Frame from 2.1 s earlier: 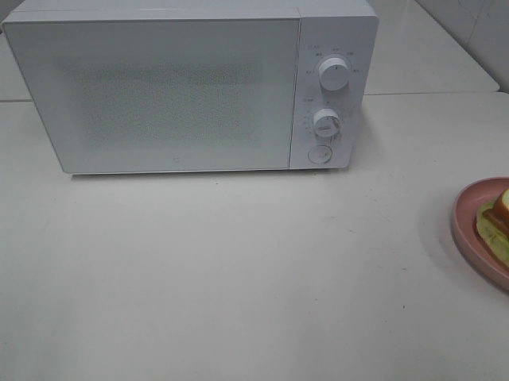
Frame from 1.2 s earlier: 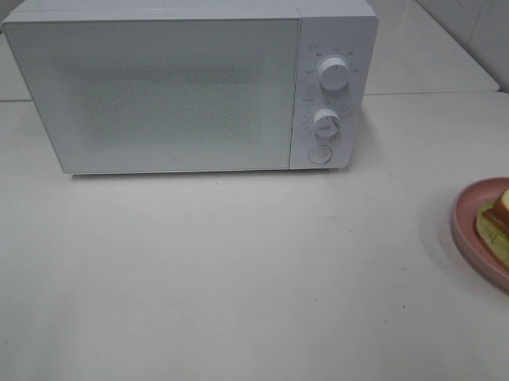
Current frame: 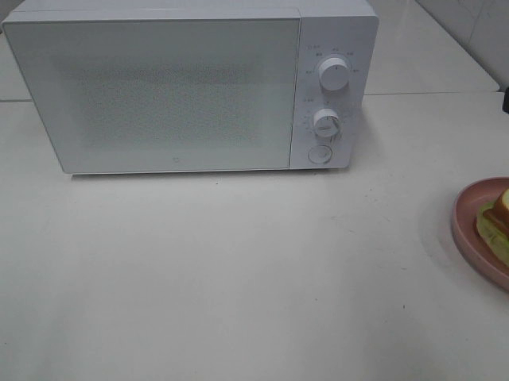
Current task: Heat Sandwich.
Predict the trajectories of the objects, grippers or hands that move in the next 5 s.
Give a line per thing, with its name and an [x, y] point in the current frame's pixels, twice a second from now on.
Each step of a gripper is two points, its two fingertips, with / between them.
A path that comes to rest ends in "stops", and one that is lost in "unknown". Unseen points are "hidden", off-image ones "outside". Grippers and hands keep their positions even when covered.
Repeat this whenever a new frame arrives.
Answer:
black robot gripper: outside [452, 110]/[456, 98] [408, 133]/[413, 124] [365, 156]/[371, 150] [346, 165]/[353, 161] [343, 161]/[349, 157] [355, 162]/[359, 158] [360, 172]/[363, 167] [355, 179]/[359, 175] [340, 171]/[342, 166] [324, 162]/[325, 157]

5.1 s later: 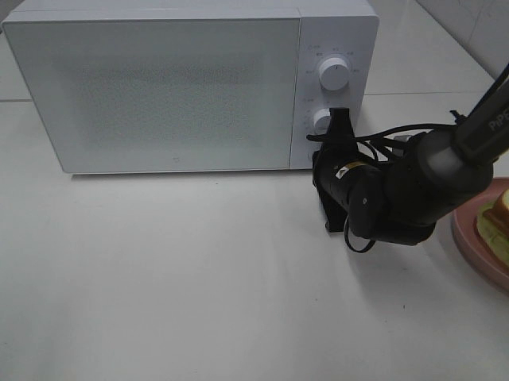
white microwave door: [163, 95] [163, 95] [163, 95] [137, 144] [94, 170] [84, 181] stops
black robot gripper: [321, 160]/[322, 156] [322, 157]/[324, 152] [318, 156]/[320, 152] [315, 156]/[317, 152] [316, 156]/[317, 151] [317, 156]/[319, 151] [314, 165]/[317, 160] [328, 190]/[332, 184] [373, 217]/[387, 209] [405, 237]/[432, 223] [419, 254]/[448, 229]

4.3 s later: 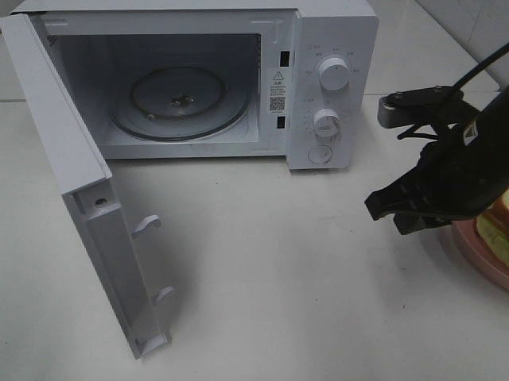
black robot gripper: [399, 230]/[425, 221] [413, 247]/[442, 226] [427, 264]/[458, 232] [437, 278]/[471, 237] [434, 279]/[469, 238] [438, 275]/[470, 239] [457, 270]/[474, 245] [476, 264]/[482, 250] [482, 267]/[487, 252] [491, 250]/[495, 236] [487, 246]/[490, 232]

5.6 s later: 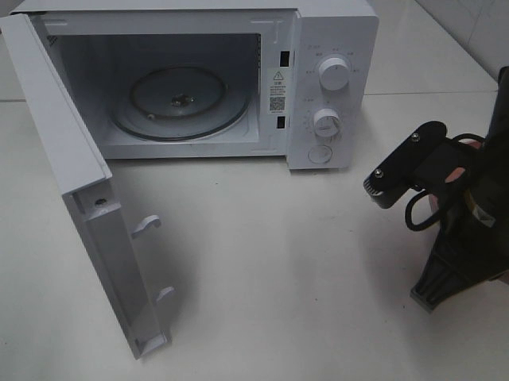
pink plate with sandwich: [497, 210] [474, 206] [418, 205] [385, 198] [349, 193] [310, 190] [301, 185] [311, 183] [299, 187] [285, 177] [255, 159]
black robot gripper: [477, 248]/[480, 233] [465, 254]/[468, 240] [429, 258]/[431, 244] [405, 251]/[407, 237] [380, 246]/[383, 232] [355, 242]/[357, 228] [355, 233]/[358, 219] [375, 222]/[378, 209] [366, 226]/[368, 212] [346, 214]/[349, 201] [308, 192]/[310, 180]

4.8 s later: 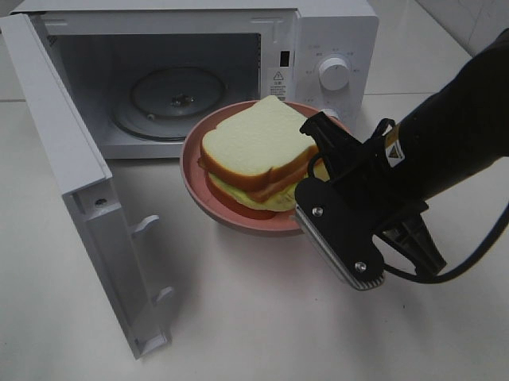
pink plate with sandwich: [269, 165] [235, 150] [204, 138] [184, 127] [171, 113] [174, 97] [176, 89] [179, 92] [182, 97] stops
black robot gripper: [325, 199]/[328, 187] [282, 182]/[284, 170] [245, 167]/[247, 156] [220, 155]/[222, 144] [200, 140]/[201, 130] [187, 126]/[188, 116] [181, 117]/[182, 108] [181, 121]/[182, 112] [184, 128]/[184, 118] [186, 137]/[183, 112] [194, 147]/[189, 99]

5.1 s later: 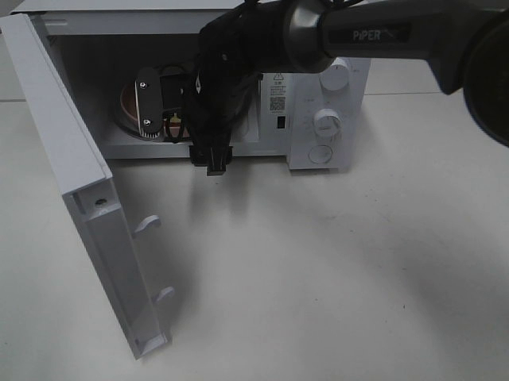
black robot gripper: [196, 149]/[191, 97] [219, 155]/[216, 91] [249, 180]/[251, 113] [280, 205]/[285, 134] [317, 227]/[335, 161] [391, 244]/[419, 214] [477, 275]/[505, 258] outside outside outside outside

